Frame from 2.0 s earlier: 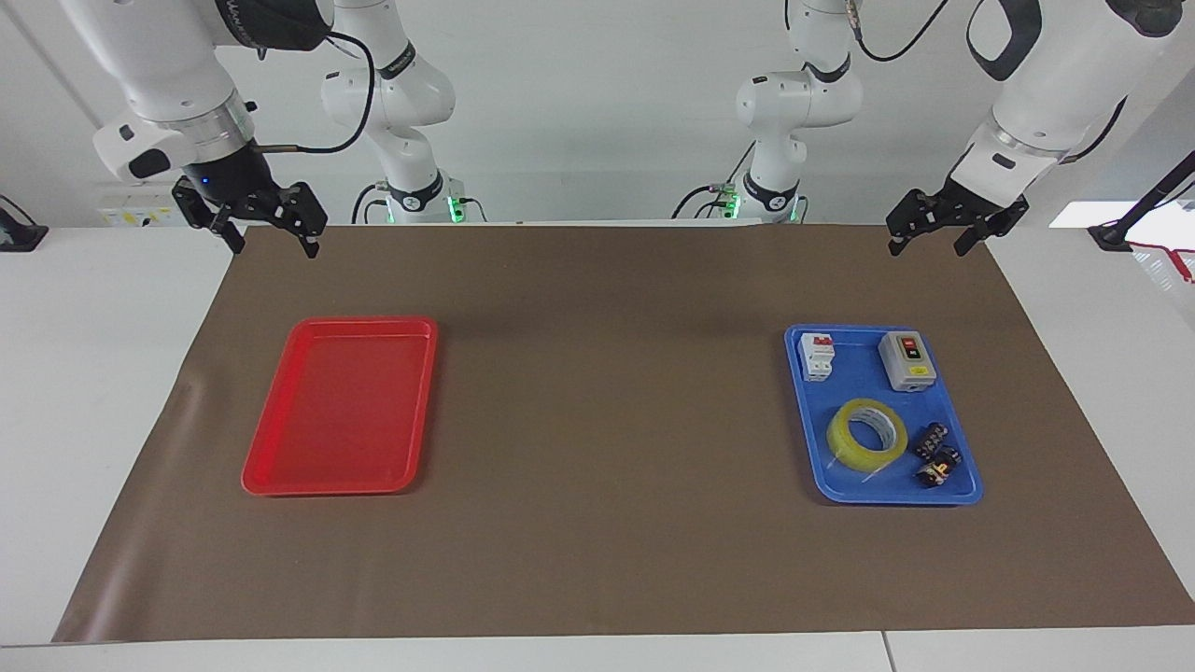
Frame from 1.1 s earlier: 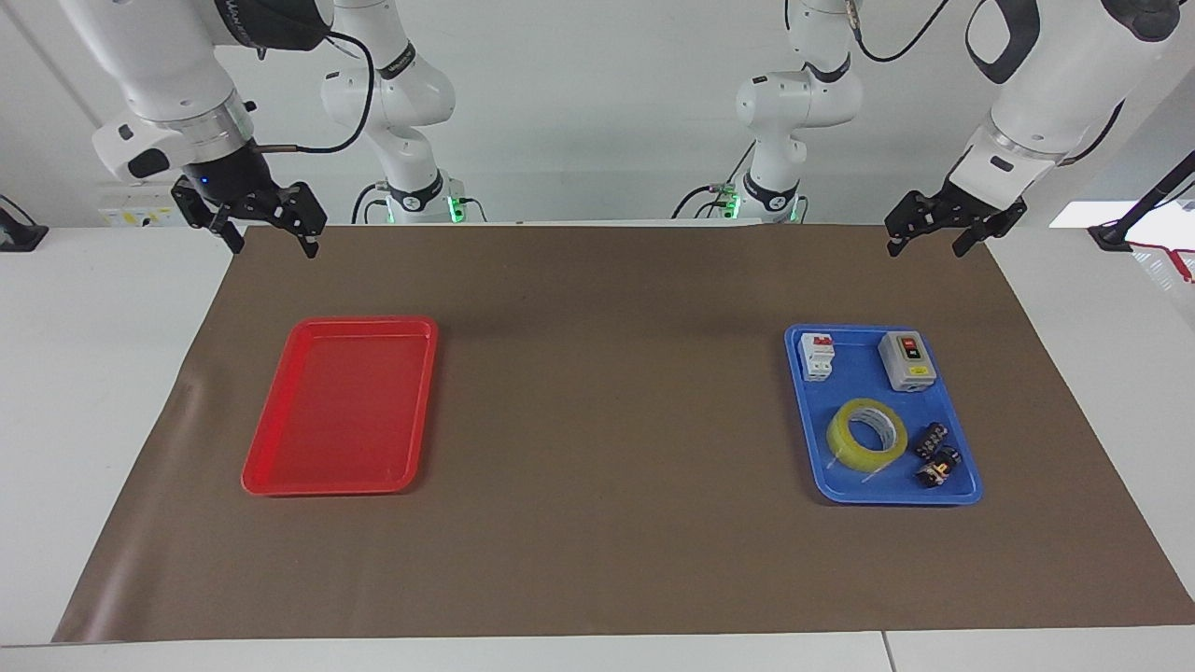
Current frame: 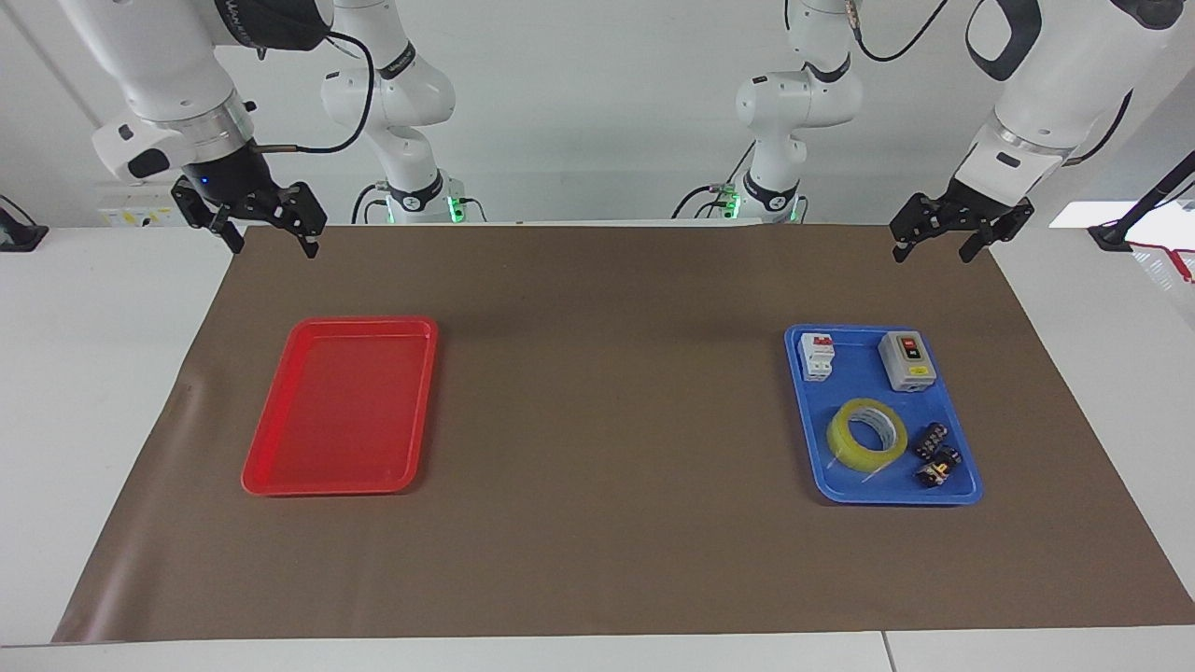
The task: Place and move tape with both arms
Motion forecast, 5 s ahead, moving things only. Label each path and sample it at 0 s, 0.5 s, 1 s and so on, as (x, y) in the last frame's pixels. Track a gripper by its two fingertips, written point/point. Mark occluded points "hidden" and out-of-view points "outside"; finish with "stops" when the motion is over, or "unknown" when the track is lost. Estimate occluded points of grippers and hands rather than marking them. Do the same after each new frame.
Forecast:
yellow tape roll: (866, 433) (866, 433) (866, 433) (866, 433) (866, 433) (865, 432) (862, 414) (807, 395) (694, 382) (653, 400) (631, 402)
robot's left gripper: (903, 257)/(965, 256) (901, 321)/(961, 319) (885, 394)/(938, 391) (876, 422)/(926, 417) (870, 435)/(915, 430) (884, 435)/(895, 434) (889, 415)/(900, 414) (826, 398)/(837, 396) (710, 382)/(722, 379) (672, 400)/(682, 396) (649, 400)/(659, 397)

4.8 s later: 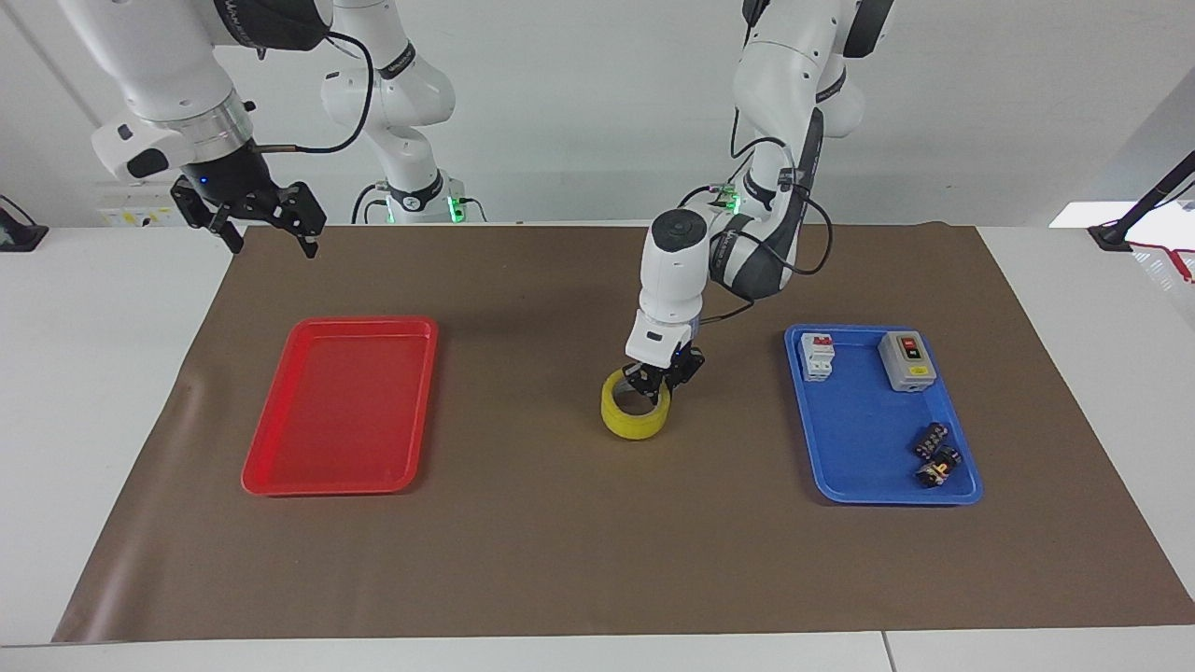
yellow tape roll: (635, 403) (626, 400) (625, 399) (625, 399) (625, 399) (625, 399) (625, 399) (625, 399) (615, 396) (586, 398) (451, 403)
robot's left gripper: (654, 402)/(665, 399) (645, 399)/(656, 396) (635, 401)/(675, 390) (700, 382)/(748, 364) (805, 371)/(857, 356) (883, 313)/(939, 306) (904, 278)/(963, 273) (905, 272)/(964, 268) (905, 261)/(965, 260) stops
robot's right gripper: (240, 248)/(310, 253) (240, 248)/(310, 253) (240, 248)/(310, 253) (249, 256)/(318, 260) (378, 294)/(445, 286) (529, 351)/(587, 346) (571, 397)/(623, 393) (563, 406)/(613, 398) (576, 406)/(598, 402) (561, 405)/(573, 404) (404, 415)/(418, 413)

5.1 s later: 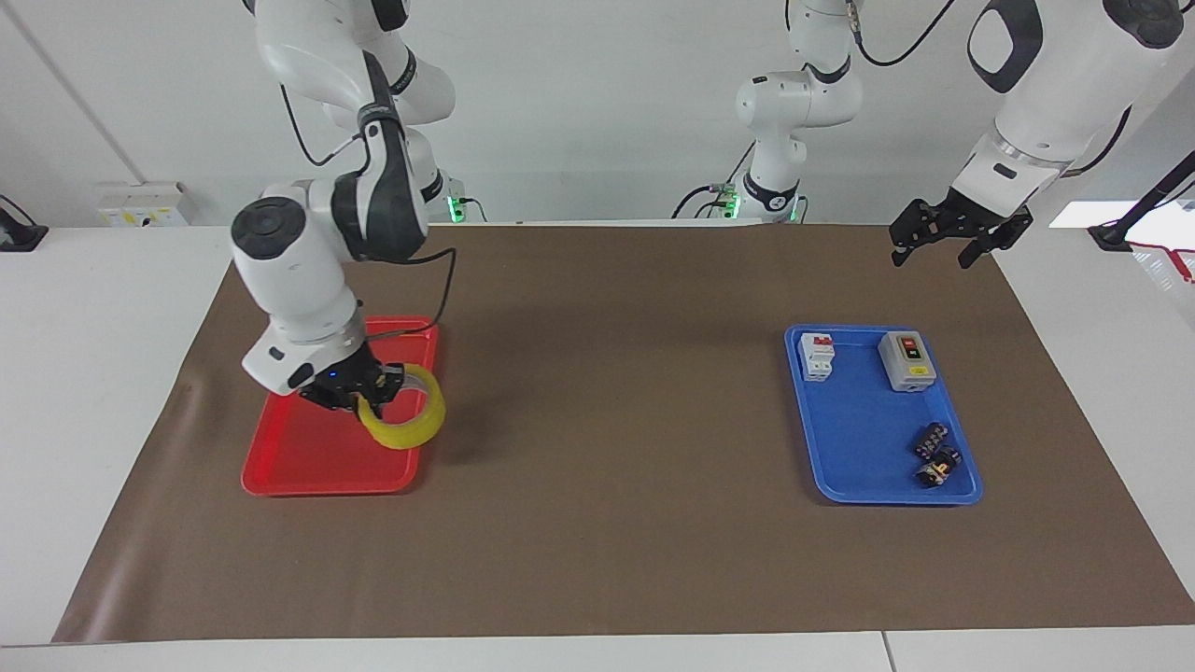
yellow tape roll: (400, 405) (367, 397) (348, 393) stops
robot's right gripper: (354, 417)/(368, 415) (296, 410)/(309, 407) (317, 406)/(329, 403) (310, 409)/(339, 402) (277, 410)/(336, 400) (272, 354)/(336, 353) (244, 243)/(313, 250) (245, 232)/(314, 240) stops

